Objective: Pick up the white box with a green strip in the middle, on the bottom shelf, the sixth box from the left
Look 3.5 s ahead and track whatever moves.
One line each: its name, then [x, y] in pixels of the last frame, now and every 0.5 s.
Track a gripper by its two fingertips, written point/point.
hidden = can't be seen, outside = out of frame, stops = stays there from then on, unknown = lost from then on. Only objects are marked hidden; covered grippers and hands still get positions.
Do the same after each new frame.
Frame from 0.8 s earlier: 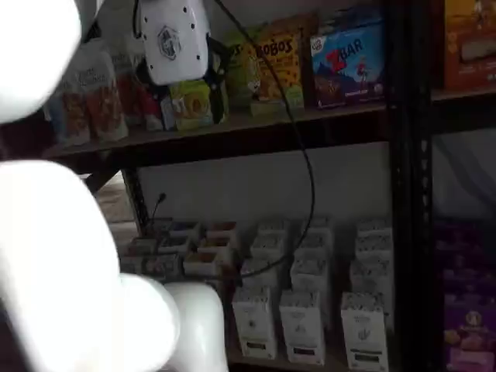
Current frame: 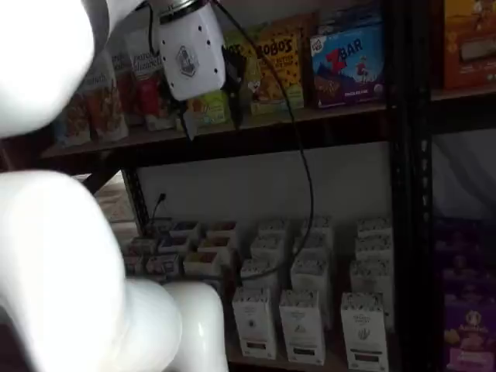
gripper: [195, 129]/[238, 118] [215, 168]/[256, 164] [230, 213]/[268, 212] [246, 260]/[281, 259] [249, 286]/[283, 285] [263, 301]/[295, 301] [282, 309]/[313, 309] [305, 305]/[337, 305]

